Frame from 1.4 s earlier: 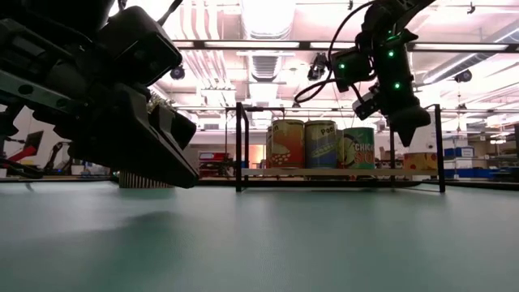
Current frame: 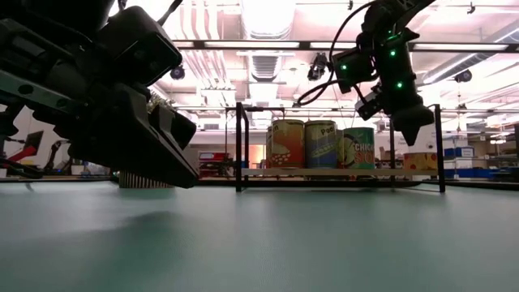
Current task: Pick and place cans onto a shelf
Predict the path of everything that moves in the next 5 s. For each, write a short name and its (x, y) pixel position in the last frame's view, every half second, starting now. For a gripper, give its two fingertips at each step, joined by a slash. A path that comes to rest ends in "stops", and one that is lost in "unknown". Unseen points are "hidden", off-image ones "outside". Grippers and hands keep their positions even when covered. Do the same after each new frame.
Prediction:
short yellow-orange can: (420, 161) (419, 160) (418, 158) (415, 158) (410, 161) (410, 161) (408, 161) (401, 161) stops
robot's right gripper: (413, 143)/(413, 143) (414, 146)/(414, 146) (415, 153)/(415, 153) (407, 152)/(407, 152) (398, 131)/(398, 131) (426, 138)/(426, 138) (427, 158)/(427, 158) (409, 151)/(409, 151) (373, 122)/(373, 122) (359, 89)/(359, 89) (356, 102)/(356, 102)

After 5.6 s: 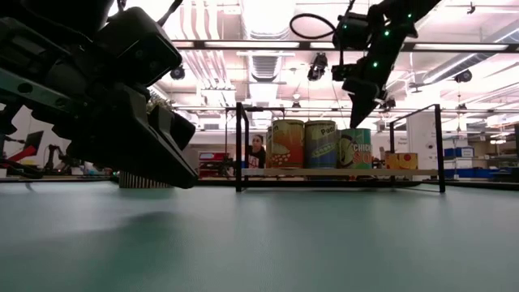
robot's left gripper: (190, 181)/(190, 181) (190, 182)/(190, 182) (190, 181)/(190, 181) (190, 181)/(190, 181) (189, 182)/(189, 182) (188, 185)/(188, 185) (188, 184)/(188, 184) (189, 184)/(189, 184) (191, 180)/(191, 180) (237, 130)/(237, 130) (303, 109)/(303, 109)
robot's right gripper: (353, 127)/(353, 127) (358, 134)/(358, 134) (356, 132)/(356, 132) (342, 111)/(342, 111) (346, 132)/(346, 132) (346, 141)/(346, 141) (349, 140)/(349, 140) (347, 137)/(347, 137) (336, 101)/(336, 101) (324, 59)/(324, 59) (326, 38)/(326, 38)

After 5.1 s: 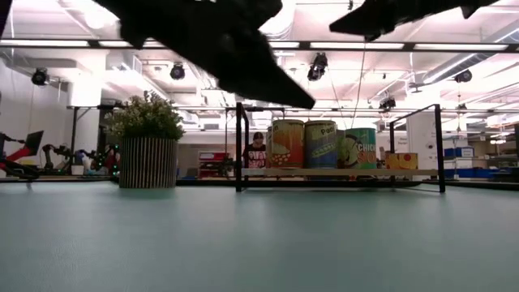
robot's left gripper: (313, 104)/(313, 104) (302, 112)/(302, 112) (304, 84)/(304, 84) (297, 84)/(297, 84) (298, 116)/(298, 116) (292, 122)/(292, 122) (293, 122)/(293, 122) (293, 120)/(293, 120) (297, 89)/(297, 89) (243, 32)/(243, 32) (173, 13)/(173, 13)
robot's right gripper: (329, 31)/(329, 31) (340, 17)/(340, 17) (339, 19)/(339, 19) (341, 21)/(341, 21) (343, 21)/(343, 21) (344, 23)/(344, 23) (344, 23)/(344, 23) (344, 24)/(344, 24) (348, 23)/(348, 23) (369, 24)/(369, 24) (381, 43)/(381, 43)

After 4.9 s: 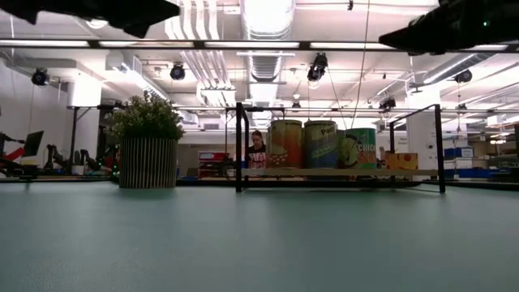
robot's left gripper: (182, 11)/(182, 11) (151, 23)/(151, 23) (140, 42)/(140, 42) (139, 50)/(139, 50) (140, 54)/(140, 54) stops
robot's right gripper: (377, 40)/(377, 40) (397, 45)/(397, 45) (399, 61)/(399, 61) (397, 102)/(397, 103) stops

